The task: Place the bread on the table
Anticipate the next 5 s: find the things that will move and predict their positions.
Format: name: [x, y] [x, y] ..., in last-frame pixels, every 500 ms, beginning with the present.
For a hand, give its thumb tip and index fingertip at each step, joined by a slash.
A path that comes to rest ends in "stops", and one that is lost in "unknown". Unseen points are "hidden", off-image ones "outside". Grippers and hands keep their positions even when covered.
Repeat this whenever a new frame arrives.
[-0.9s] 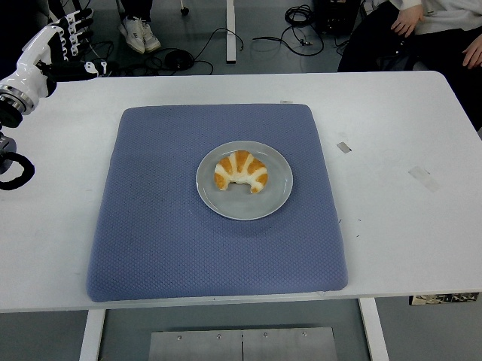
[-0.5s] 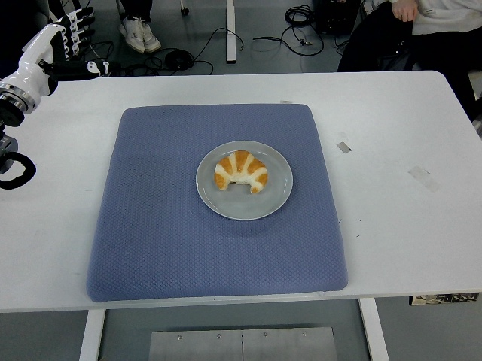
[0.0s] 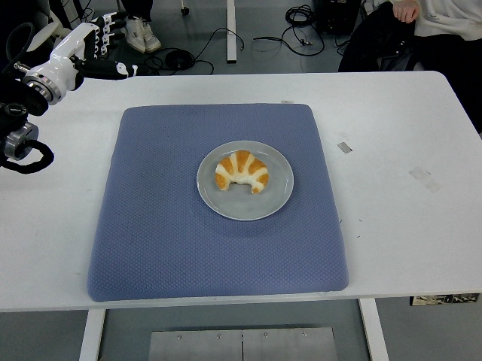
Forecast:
white and black robot hand: [148, 70]/[127, 14] [185, 80]/[176, 14] [223, 116]/[222, 50] [234, 146]/[240, 84] [232, 166]/[244, 108] [234, 175]/[252, 116] [231, 184]/[252, 128] [236, 187]/[257, 139] [235, 183]/[253, 141] [238, 184]/[255, 149] [241, 185]/[257, 153]

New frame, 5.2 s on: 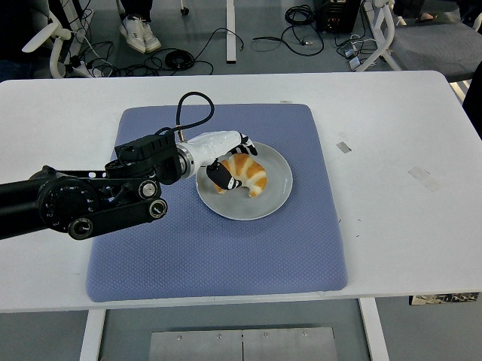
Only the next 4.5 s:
striped croissant: [240, 174] [240, 176] [237, 166] [210, 142] [171, 130] [154, 136] [153, 140] [147, 129] [160, 143] [159, 141]
white and black robot hand: [242, 184]/[258, 154] [242, 180]/[254, 162] [239, 170]/[250, 152] [212, 145]/[222, 127] [174, 133]/[183, 115] [157, 138]/[165, 121] [155, 142]/[163, 125] [154, 155]/[163, 103] [154, 114]/[143, 58] [142, 67]/[125, 14]

